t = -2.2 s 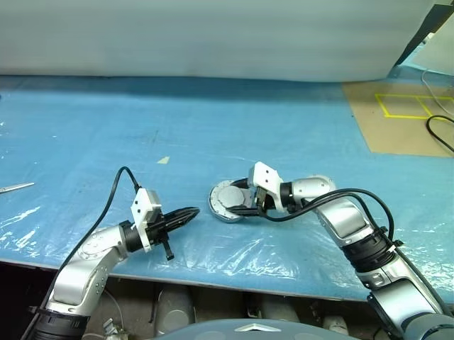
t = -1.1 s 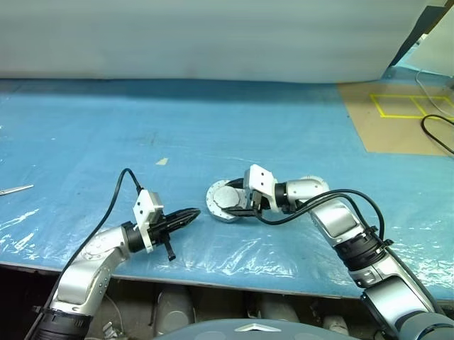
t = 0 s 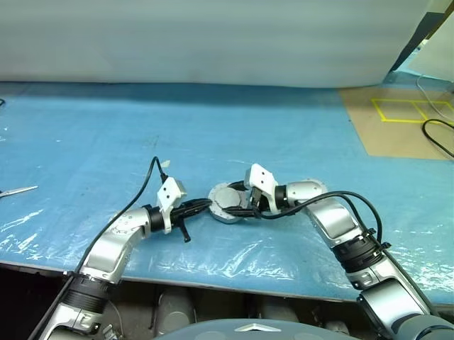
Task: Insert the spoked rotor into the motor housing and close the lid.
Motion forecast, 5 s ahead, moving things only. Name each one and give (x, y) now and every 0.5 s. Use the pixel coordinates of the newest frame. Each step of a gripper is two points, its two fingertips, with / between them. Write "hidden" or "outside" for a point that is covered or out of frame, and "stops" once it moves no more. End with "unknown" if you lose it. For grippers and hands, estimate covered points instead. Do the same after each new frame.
round silver lid: (228, 200) (229, 201) (231, 201) (232, 201) (230, 200) (228, 198) (226, 197) (220, 189) (213, 179) (205, 169) (202, 166)
silver motor housing: (228, 204) (230, 204) (231, 205) (232, 205) (231, 204) (229, 202) (227, 200) (221, 191) (213, 181) (206, 171) (203, 167)
left gripper: (212, 202)/(210, 200) (214, 200)/(212, 198) (216, 199)/(214, 198) (218, 198)/(216, 197) (216, 198)/(214, 197) (214, 198)/(212, 197) (211, 198)/(209, 197) (202, 195)/(200, 195) (191, 192)/(187, 191) (179, 188)/(175, 188) (192, 182)/(187, 184)
right gripper: (222, 210)/(227, 186) (225, 208)/(232, 185) (228, 206)/(237, 184) (231, 205)/(242, 183) (238, 201)/(247, 191) (238, 201)/(244, 197) (238, 200)/(240, 203) (233, 192)/(235, 195) (227, 181)/(229, 185) (221, 171)/(223, 174) (218, 167)/(220, 171)

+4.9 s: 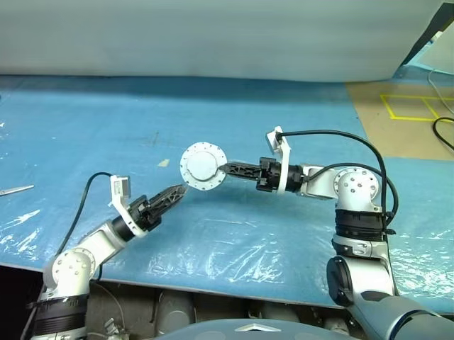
round silver lid: (203, 166) (201, 166) (200, 166) (200, 163) (192, 156) (171, 139) (152, 143) (128, 151) (87, 160) (82, 162) (87, 162)
silver motor housing: (204, 167) (201, 168) (201, 167) (201, 165) (192, 158) (171, 141) (152, 145) (128, 153) (88, 163) (83, 166) (88, 166)
left gripper: (188, 186)/(184, 187) (206, 165)/(202, 171) (212, 157)/(208, 164) (212, 153)/(208, 161) (202, 146)/(199, 154) (180, 129)/(178, 137) (161, 135)/(153, 141) (139, 145)/(128, 151) (103, 155)/(91, 162) (117, 163)/(102, 167) (154, 170)/(139, 168)
right gripper: (218, 167)/(221, 171) (217, 167)/(220, 171) (216, 166)/(219, 170) (217, 163)/(220, 167) (217, 163)/(220, 166) (219, 162)/(224, 163) (219, 166)/(224, 168) (218, 172)/(223, 174) (214, 181)/(219, 183) (216, 185)/(221, 184) (226, 180)/(234, 175)

